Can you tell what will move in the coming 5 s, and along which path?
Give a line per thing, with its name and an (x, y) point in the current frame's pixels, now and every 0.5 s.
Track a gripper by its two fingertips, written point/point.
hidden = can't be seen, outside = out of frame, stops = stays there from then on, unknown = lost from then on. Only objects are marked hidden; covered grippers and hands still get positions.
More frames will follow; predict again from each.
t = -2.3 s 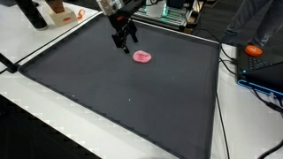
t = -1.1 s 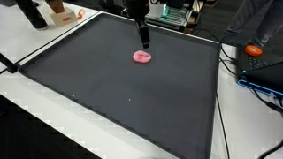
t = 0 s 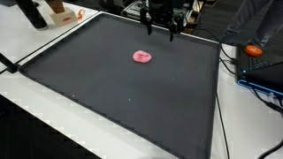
gripper: (150, 34)/(170, 40) (148, 35)/(169, 37) (147, 35)/(168, 37) (141, 47)/(161, 48) (134, 51)/(152, 53) (133, 54)/(150, 56) (136, 56)/(147, 57) (140, 57)/(143, 57) stops

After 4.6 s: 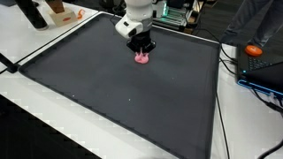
gripper: (141, 57)/(142, 57) (139, 57)/(145, 57) (136, 56)/(152, 56) (132, 51)/(150, 53) (124, 43)/(138, 48) (122, 38)/(130, 46) (125, 35)/(128, 44) (127, 36)/(128, 46) (129, 38)/(128, 48) (128, 39)/(128, 49) (124, 42)/(127, 52)

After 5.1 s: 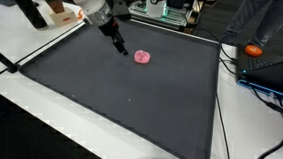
gripper: (123, 43)/(126, 54) (123, 53)/(133, 62) (131, 59)/(147, 65) (139, 60)/(157, 62) (143, 61)/(161, 58) (148, 64)/(163, 56) (152, 62)/(163, 51) (154, 58)/(163, 47) (154, 57)/(162, 45) (153, 58)/(162, 46) (150, 60)/(160, 49)

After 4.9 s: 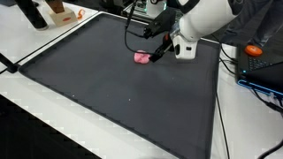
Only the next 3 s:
gripper: (150, 60)/(160, 48) (145, 60)/(157, 51) (138, 59)/(154, 53) (131, 54)/(150, 53) (124, 43)/(145, 46) (123, 30)/(145, 34) (124, 20)/(146, 25)

